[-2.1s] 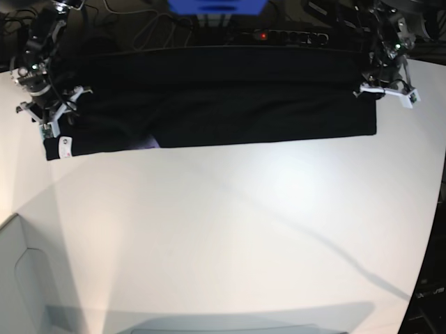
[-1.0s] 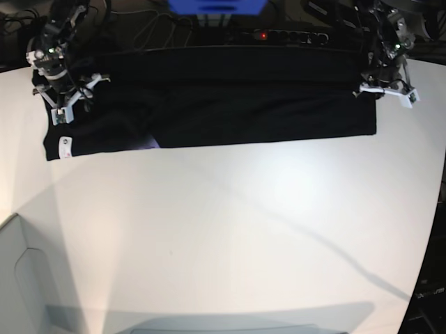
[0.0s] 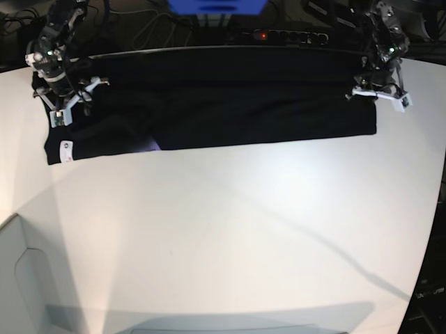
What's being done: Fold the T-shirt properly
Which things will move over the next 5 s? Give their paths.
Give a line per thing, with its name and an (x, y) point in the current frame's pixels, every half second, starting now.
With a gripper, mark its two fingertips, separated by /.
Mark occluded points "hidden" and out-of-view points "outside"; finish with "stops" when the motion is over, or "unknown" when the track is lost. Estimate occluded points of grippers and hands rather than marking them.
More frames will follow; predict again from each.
black T-shirt: (205, 100) (184, 104) (163, 105) (155, 106) (149, 106) (146, 106) (146, 106) (146, 107) (146, 107) (147, 112) (147, 113)
robot's left gripper: (369, 98)/(367, 99) (307, 127)/(304, 127) (210, 125)/(207, 124) (173, 117)/(170, 115) (157, 122)/(155, 120) (164, 134)/(137, 114) (214, 144)/(204, 139) (160, 103)/(154, 97) (245, 144)/(237, 141) (247, 156)/(239, 153) (249, 162)/(240, 160)
robot's right gripper: (93, 112)/(79, 114) (93, 114)/(79, 116) (93, 114)/(78, 117) (91, 115)/(77, 117) (91, 115)/(77, 117) (89, 114)/(75, 117) (89, 116)/(75, 118) (89, 117)/(75, 119) (84, 129)/(68, 132) (58, 134)/(43, 133) (58, 120)/(45, 118)

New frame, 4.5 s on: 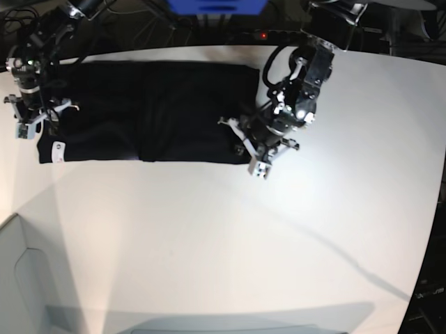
black T-shirt: (147, 112) (147, 113) (148, 115) (148, 115) (149, 115) (149, 114) (156, 119) (185, 121) (210, 124) stops
robot's left gripper: (247, 156)/(239, 153) (249, 162)/(240, 160) (248, 162)/(240, 159) (249, 161)/(241, 159) (249, 162)/(241, 159) (246, 169)/(238, 166) (286, 149)/(277, 147) (276, 154)/(268, 153) (278, 155)/(270, 154) (330, 151)/(322, 152) (388, 145)/(381, 148)
robot's right gripper: (58, 134)/(43, 133) (58, 120)/(45, 118) (58, 128)/(40, 125) (66, 125)/(45, 123) (77, 126)/(65, 125) (68, 126)/(64, 126) (70, 151)/(67, 151) (178, 155)/(174, 157) (248, 135)/(245, 138) (253, 137)/(244, 146) (215, 161)/(195, 177)

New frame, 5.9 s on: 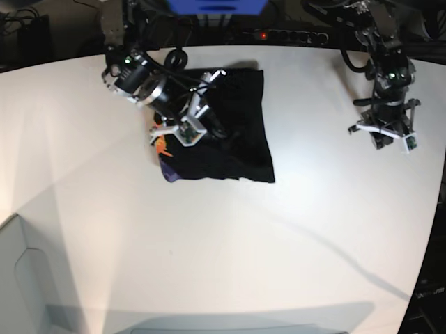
black T-shirt: (212, 125) (213, 123) (214, 122) (207, 121) (194, 121) (194, 121) (194, 122) (196, 131) (168, 131) (153, 141) (153, 141)
robot's left gripper: (387, 144)/(380, 148) (389, 148)/(381, 151) (411, 129)/(405, 132) (410, 126)/(403, 130) (345, 117)/(327, 125) (245, 112)/(223, 114) (229, 114)/(223, 114) (230, 138)/(225, 136) (192, 174)/(191, 169) (153, 183)/(156, 166) (192, 258)/(183, 226)
robot's right gripper: (224, 135)/(223, 136) (264, 71)/(259, 80) (221, 105)/(207, 123) (155, 125)/(138, 136) (155, 130)/(137, 142) (154, 124)/(136, 135) (152, 124)/(134, 135) (126, 134)/(107, 142) (82, 122)/(63, 124) (78, 114)/(60, 114) (105, 125)/(86, 127)

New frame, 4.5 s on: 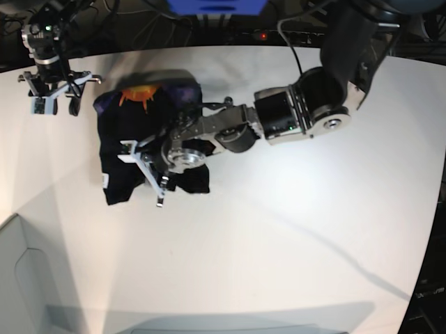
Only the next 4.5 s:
robot's left gripper: (153, 180)/(155, 166) (180, 252)/(172, 220) (357, 204)/(330, 189) (398, 186)/(371, 178) (392, 158)/(365, 151) (388, 140)/(361, 133) (380, 109)/(377, 109) (393, 33)/(393, 33) (306, 1)/(306, 1) (302, 20)/(302, 20)
robot's right gripper: (78, 114)/(59, 113) (101, 124)/(82, 125) (104, 131)/(102, 131) (91, 123)/(89, 123) (177, 118)/(175, 119) (193, 87)/(191, 88) (133, 115)/(132, 115) (57, 52)/(55, 52) (131, 1)/(130, 1) (159, 10)/(158, 10)

